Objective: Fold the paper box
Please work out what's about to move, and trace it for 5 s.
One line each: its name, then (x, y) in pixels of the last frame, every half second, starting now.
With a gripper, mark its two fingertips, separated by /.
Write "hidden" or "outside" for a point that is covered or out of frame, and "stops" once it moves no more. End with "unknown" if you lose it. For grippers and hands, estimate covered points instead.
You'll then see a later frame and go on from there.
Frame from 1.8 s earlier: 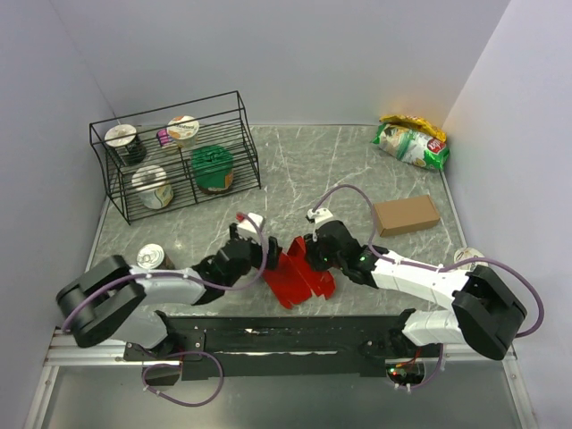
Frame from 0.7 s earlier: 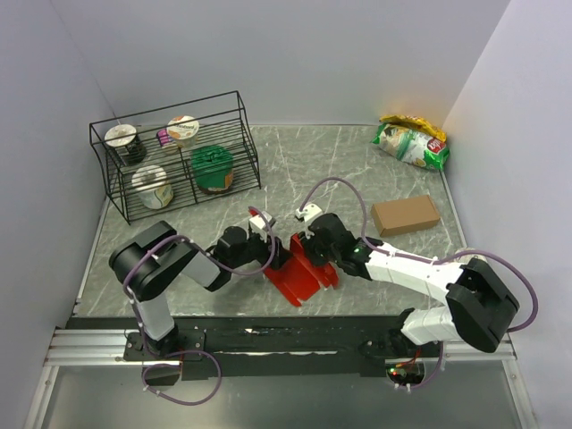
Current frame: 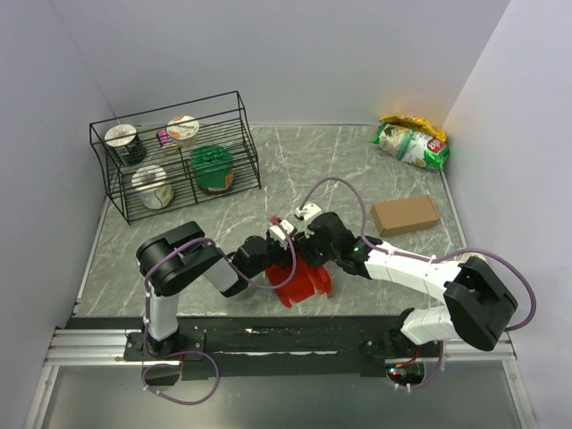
red paper box: (299, 270) (293, 258) (292, 257) (291, 256) (291, 256) (289, 254) (288, 252) (288, 252) (290, 251) stops
robot's left gripper: (297, 242)/(300, 246) (280, 237)/(280, 237) (269, 237)/(269, 237) (268, 238)/(268, 238) (268, 238)/(268, 238) (267, 238)/(267, 238) (266, 238)/(266, 238) (265, 238)/(265, 238) (268, 237)/(268, 237) (266, 235)/(266, 235) (276, 242)/(276, 242)
robot's right gripper: (301, 256)/(311, 249) (300, 240)/(322, 232) (304, 228)/(322, 234) (301, 234)/(315, 241) (301, 236)/(314, 242) (302, 233)/(312, 240) (300, 228)/(308, 234) (301, 227)/(304, 230) (297, 225)/(310, 233) (317, 238)/(325, 241) (314, 244)/(324, 247)

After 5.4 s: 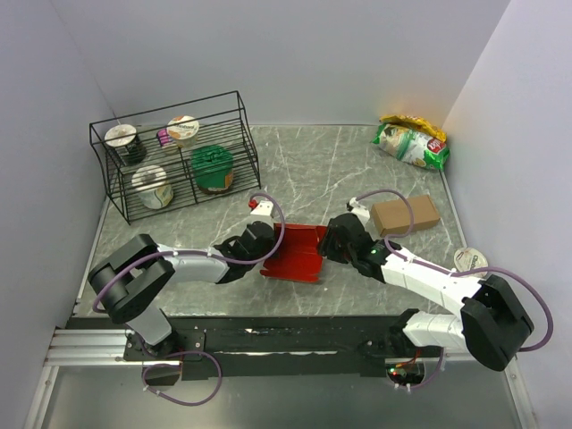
red paper box: (295, 252) (294, 253) (294, 253) (296, 258) (298, 260) (298, 261) (298, 260) (292, 254) (286, 247) stops
robot's left gripper: (276, 240)/(277, 240) (275, 241)/(275, 241) (275, 241)/(276, 242) (275, 245)/(276, 245) (278, 248)/(278, 248) (277, 249)/(278, 249) (278, 249)/(278, 249) (277, 247)/(277, 247) (264, 232)/(265, 232) stops
robot's right gripper: (318, 246)/(329, 250) (320, 248)/(331, 251) (317, 248)/(327, 251) (322, 252)/(324, 252) (320, 256)/(320, 256) (316, 254)/(318, 255) (313, 252)/(318, 254) (311, 252)/(318, 254) (308, 242)/(326, 242) (328, 230)/(341, 232) (306, 238)/(321, 240)

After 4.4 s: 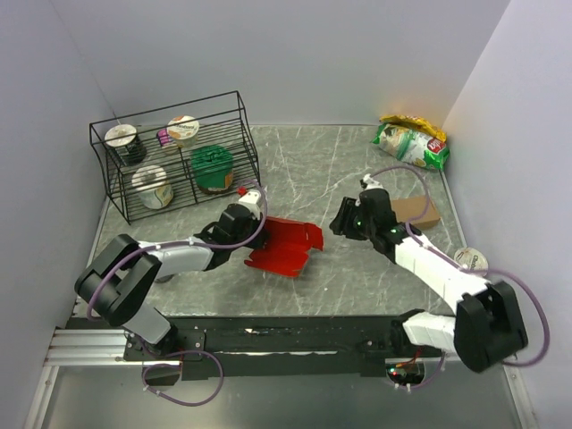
robot's right gripper: (330, 225)/(343, 228) (307, 238)/(322, 240) (310, 241)/(329, 243) (306, 239)/(317, 238) (303, 245)/(311, 242) (310, 249)/(320, 246) (307, 250)/(316, 245) (302, 253)/(311, 247) (294, 253)/(304, 247) (294, 251)/(303, 246) (298, 247)/(307, 243)

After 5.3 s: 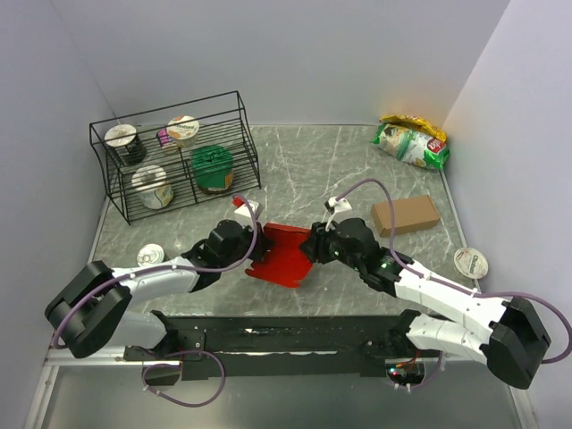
red paper box: (282, 254) (289, 255) (295, 256) (298, 255) (299, 254) (295, 254) (288, 255) (282, 259) (278, 264) stops
robot's left gripper: (272, 241)/(272, 241) (271, 244)/(271, 244) (272, 248)/(272, 248) (271, 248)/(272, 248) (269, 246)/(270, 247) (271, 245)/(272, 245) (276, 240)/(276, 240) (271, 248)/(274, 249) (274, 235)/(282, 241) (272, 243)/(280, 249) (268, 259)/(275, 263)
robot's right gripper: (300, 245)/(310, 242) (309, 242)/(316, 241) (316, 242)/(320, 243) (317, 242)/(320, 242) (316, 242)/(318, 243) (318, 242)/(319, 242) (322, 241)/(344, 245) (308, 243)/(334, 239) (307, 240)/(330, 238) (303, 251)/(326, 244) (297, 275)/(318, 269)

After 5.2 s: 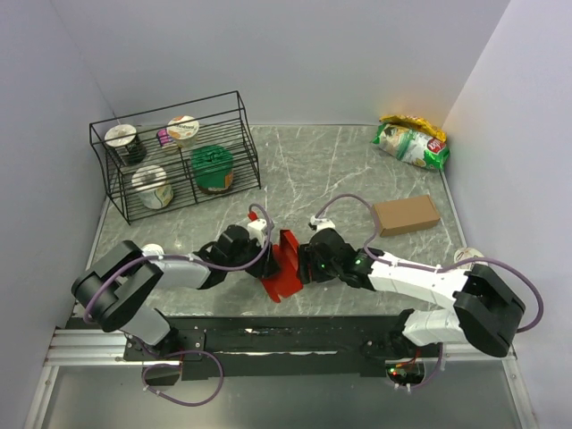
red paper box: (281, 265) (289, 257) (283, 254) (280, 249) (280, 250) (282, 252) (291, 259) (291, 259) (293, 258) stops
robot's left gripper: (274, 265)/(280, 269) (278, 289)/(284, 293) (243, 233)/(263, 240) (240, 212)/(258, 220) (248, 214)/(264, 220) (265, 213)/(276, 220) (265, 236)/(276, 244) (253, 233)/(268, 242) (248, 235)/(265, 243) (247, 238)/(264, 246) (259, 246)/(273, 255)
robot's right gripper: (298, 274)/(317, 270) (305, 251)/(322, 246) (293, 236)/(298, 232) (279, 236)/(289, 220) (289, 232)/(315, 225) (298, 231)/(322, 236) (290, 219)/(313, 222) (307, 251)/(329, 248) (312, 244)/(328, 242) (313, 239)/(322, 237) (313, 241)/(318, 240)

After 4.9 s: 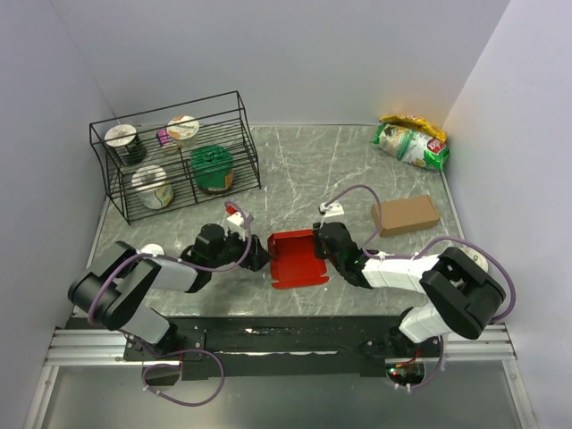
robot's left gripper: (258, 246)/(273, 255) (271, 241)/(278, 246) (272, 242)/(283, 252) (252, 236)/(268, 248) (257, 242)/(267, 249) (258, 245)/(271, 254) (256, 253)/(268, 260) (270, 245)/(278, 253) (272, 243)/(278, 249) (277, 239)/(283, 242) (280, 234)/(287, 235)

